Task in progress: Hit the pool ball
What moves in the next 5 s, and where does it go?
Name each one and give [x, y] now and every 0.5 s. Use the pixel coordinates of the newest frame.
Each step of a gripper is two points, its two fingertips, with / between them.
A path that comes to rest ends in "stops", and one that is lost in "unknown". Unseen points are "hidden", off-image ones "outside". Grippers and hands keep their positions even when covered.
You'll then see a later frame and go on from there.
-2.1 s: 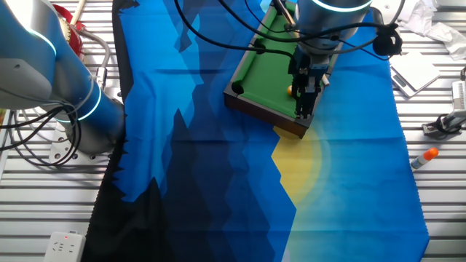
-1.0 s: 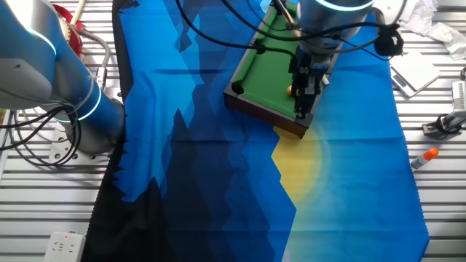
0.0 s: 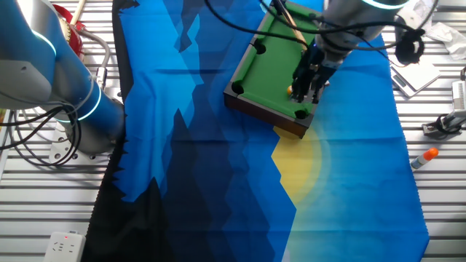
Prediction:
gripper: [292, 101]/[292, 102] [287, 110]/[287, 110] [282, 131]/[282, 131] [288, 111]/[288, 111] [291, 106]/[291, 106] [291, 106]/[291, 106] [290, 106]/[290, 106] [290, 106]/[290, 106] [291, 105]/[291, 105] [294, 95]/[294, 95] [302, 78]/[302, 78]

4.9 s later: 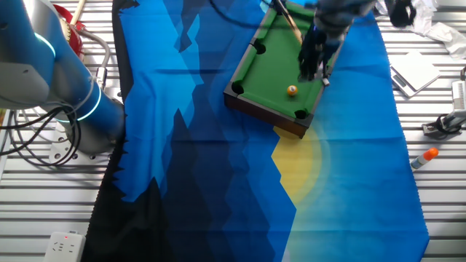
gripper: [301, 80]/[301, 80] [303, 69]/[303, 69] [303, 66]/[303, 66] [302, 66]/[302, 66] [303, 65]/[303, 65] [317, 48]/[317, 48] [314, 48]/[314, 48] stops

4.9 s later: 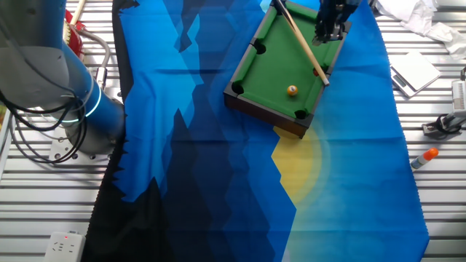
gripper: [314, 48]/[314, 48] [315, 44]/[315, 44] [316, 41]/[316, 41] [316, 40]/[315, 43] [317, 34]/[314, 49] [313, 37]/[310, 53] [311, 46]/[310, 56] [311, 46]/[310, 57] [304, 43]/[303, 53] [300, 47]/[300, 47] [298, 48]/[298, 48]

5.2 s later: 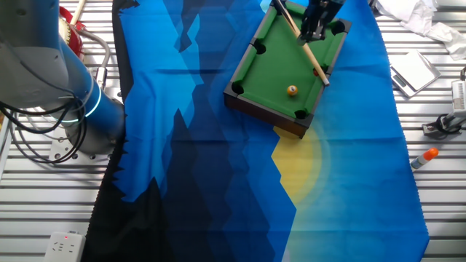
gripper: [299, 47]/[299, 47] [298, 48]/[298, 48] [299, 47]/[299, 47] [300, 47]/[300, 47] [299, 34]/[299, 34] [309, 16]/[309, 16] [312, 14]/[312, 14] [308, 17]/[307, 22] [305, 15]/[301, 34] [303, 20]/[299, 36] [303, 27]/[299, 42]

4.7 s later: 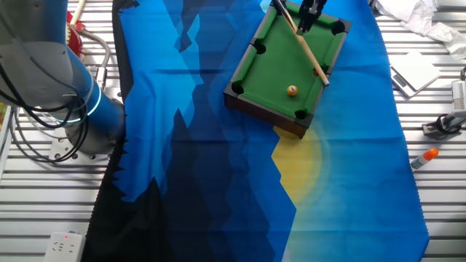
wooden pool cue with black handle: [300, 39] [304, 39] [309, 39] [306, 32] [302, 26] [299, 21] [302, 22] [306, 22] [310, 22] [311, 26] [310, 29]
gripper: [303, 22]/[299, 38] [303, 31]/[299, 46] [301, 37]/[299, 45] [299, 38]/[298, 41] [294, 25]/[293, 28] [292, 25]/[291, 28] [293, 25]/[293, 28] [299, 26]/[299, 29] [304, 26]/[303, 30] stops

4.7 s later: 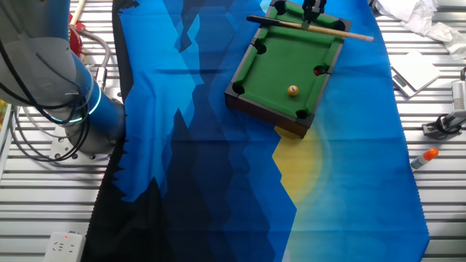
wooden pool cue with black handle: [310, 28] [310, 29] [310, 30] [309, 30] [308, 31] [309, 25] [313, 15] [315, 13] stops
gripper: [304, 26]/[304, 30] [305, 22]/[304, 32] [306, 18]/[304, 37] [307, 36]/[306, 47] [307, 39]/[307, 42] [309, 28]/[310, 32] [314, 21]/[316, 24] stops

